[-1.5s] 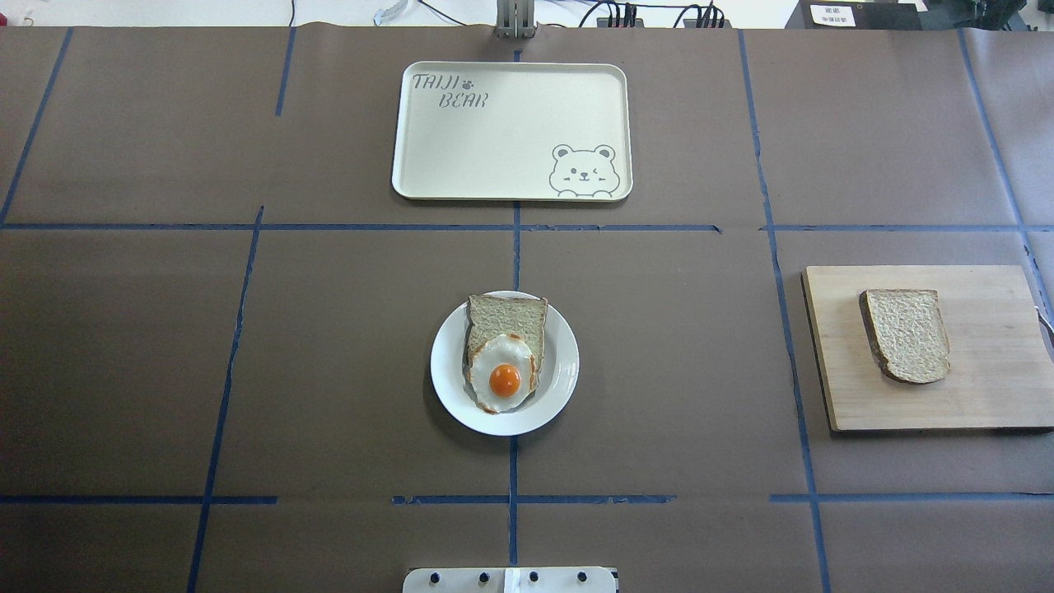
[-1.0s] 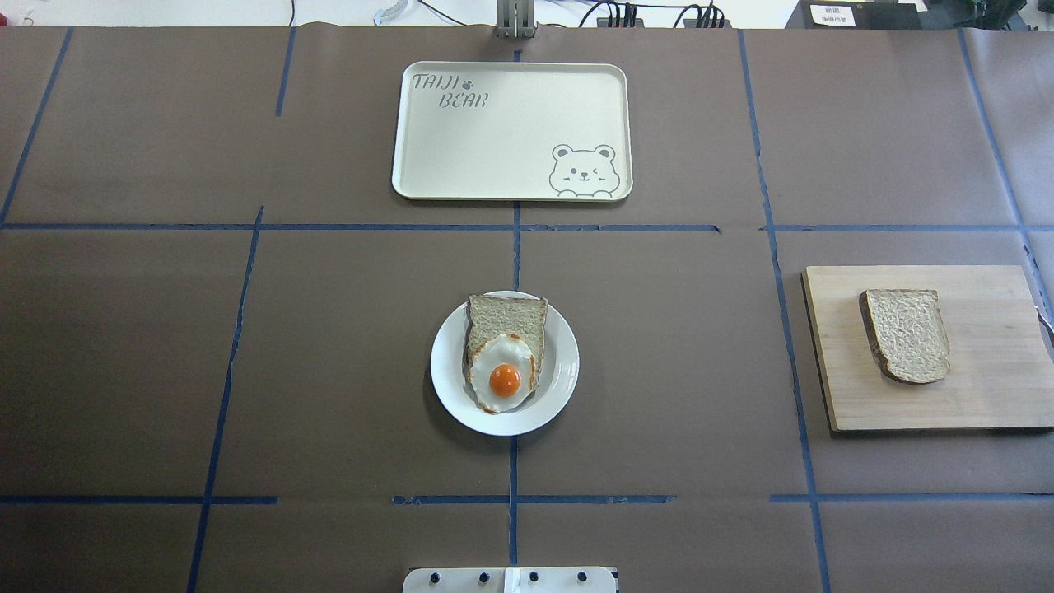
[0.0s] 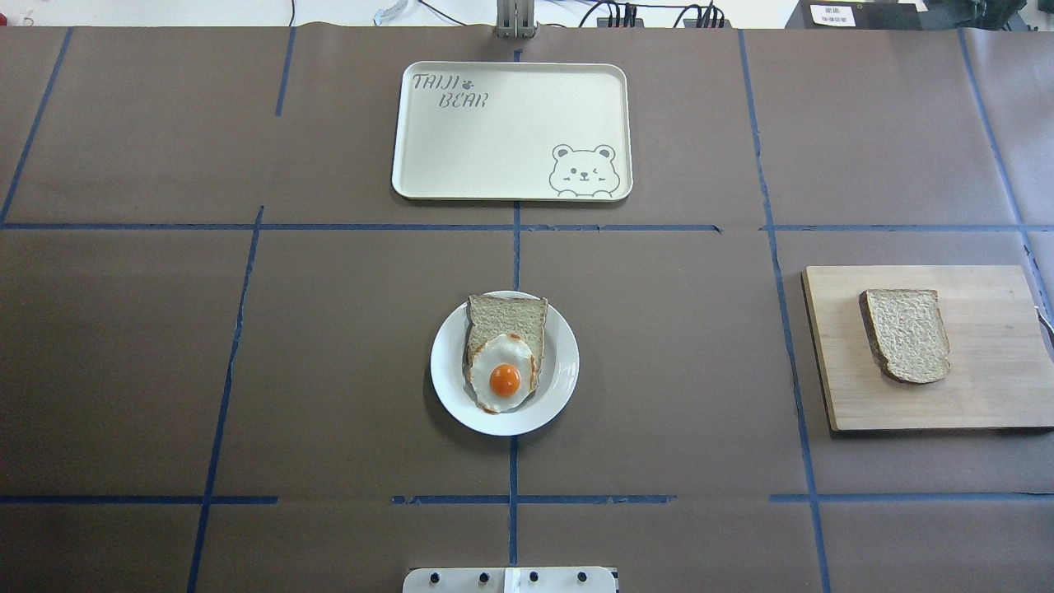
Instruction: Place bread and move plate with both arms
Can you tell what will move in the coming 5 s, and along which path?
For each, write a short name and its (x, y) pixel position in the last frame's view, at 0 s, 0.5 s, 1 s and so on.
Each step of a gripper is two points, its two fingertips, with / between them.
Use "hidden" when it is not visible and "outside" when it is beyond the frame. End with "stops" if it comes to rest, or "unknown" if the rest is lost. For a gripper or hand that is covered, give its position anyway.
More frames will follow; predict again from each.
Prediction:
plain bread slice: (906, 334) (906, 334) (906, 334) (906, 334) (906, 334) (900, 335) (887, 336) (869, 335) (823, 323) (741, 296) (634, 280)
robot's right gripper: outside (952, 312)/(1003, 316) (928, 336)/(977, 339) (924, 347)/(967, 349) (918, 352)/(958, 353) (925, 355)/(938, 356) (931, 355)/(932, 355) (917, 355)/(918, 355) (886, 339)/(887, 339) (803, 306)/(804, 306) (665, 284)/(666, 285)

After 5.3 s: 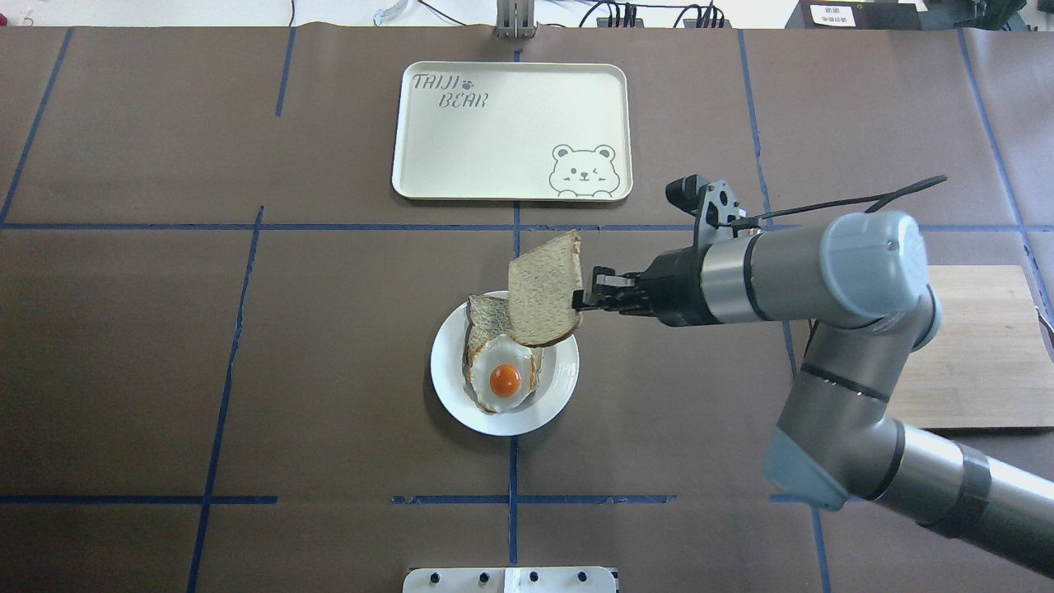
plain bread slice: (545, 290) (505, 329) (500, 348) (507, 357) stops
robot's left gripper: outside outside outside outside outside outside outside outside (51, 256)/(99, 253) (244, 296)/(287, 276) (379, 360)/(417, 333)
robot's right gripper: (577, 301)/(578, 301) (515, 351)/(515, 351) (530, 364)/(531, 364) (543, 382)/(544, 382) (519, 369)/(554, 377) (588, 291)/(651, 301) (812, 231)/(872, 218) outside outside stops

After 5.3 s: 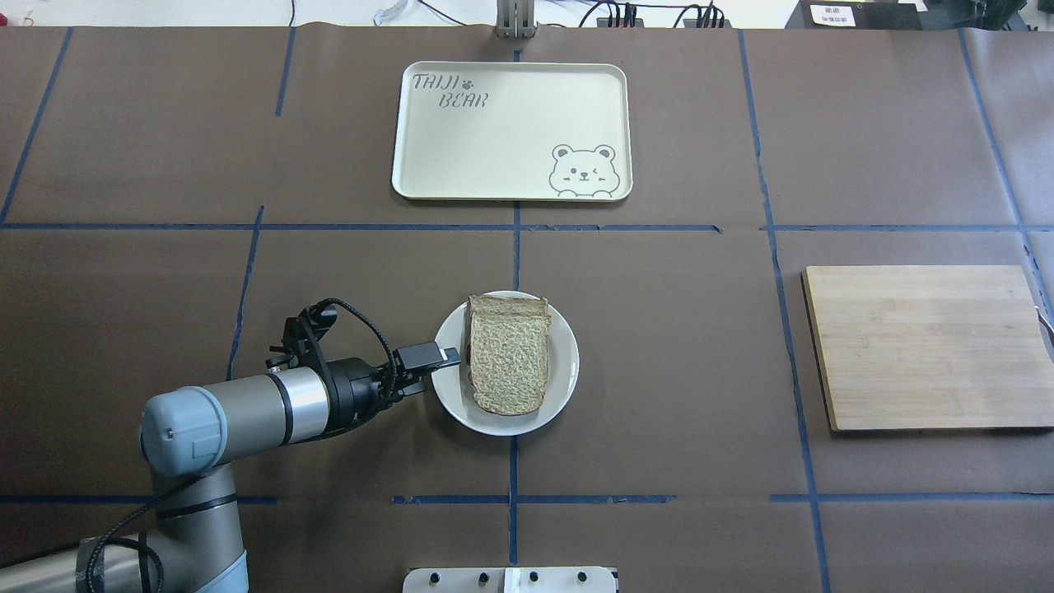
plain bread slice: (509, 361) (509, 361) (512, 360) (514, 357) (519, 336) (528, 304) (516, 204) (502, 101) (521, 101) stops
white round plate: (504, 362) (504, 362) (507, 362) (510, 361) (515, 341) (522, 311) (510, 213) (497, 113) (512, 111) stops
bread slice with egg: (506, 344) (506, 344) (509, 343) (511, 342) (515, 322) (522, 291) (507, 198) (491, 101) (506, 99) stops
robot's left gripper: (423, 378)/(455, 352) (433, 379)/(460, 357) (445, 374)/(461, 362) (454, 369)/(457, 366) (461, 364)/(462, 362) (465, 327)/(466, 325) (452, 225)/(453, 223) (461, 141)/(462, 139) (479, 134)/(481, 128) (475, 145)/(486, 110) (418, 175)/(438, 130)

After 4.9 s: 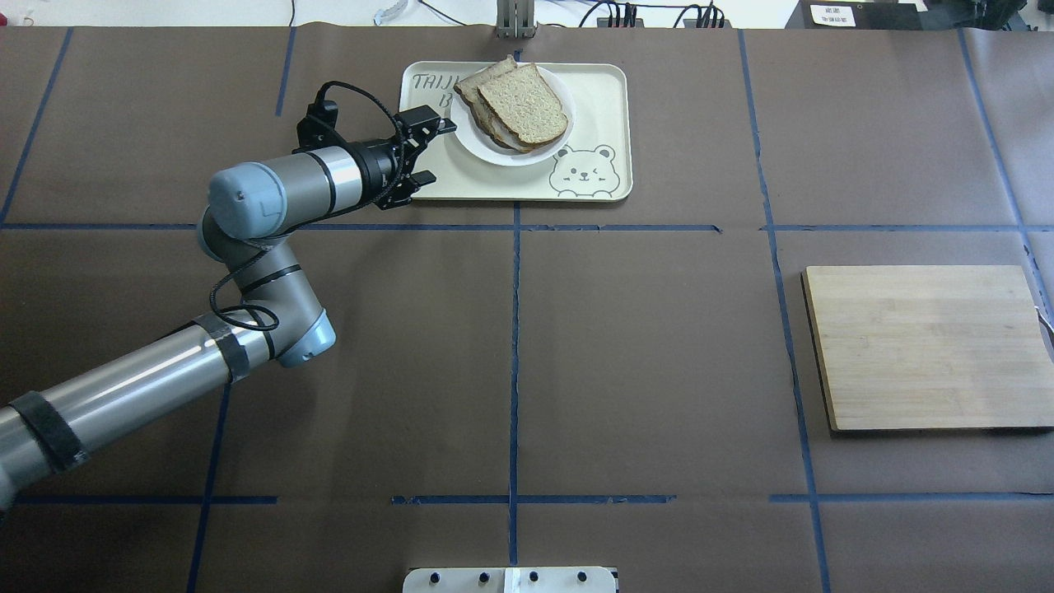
robot's left gripper: (432, 171)/(450, 124) (343, 192)/(384, 164) (208, 185)/(272, 193) (5, 166)/(75, 199) outside outside outside outside stops

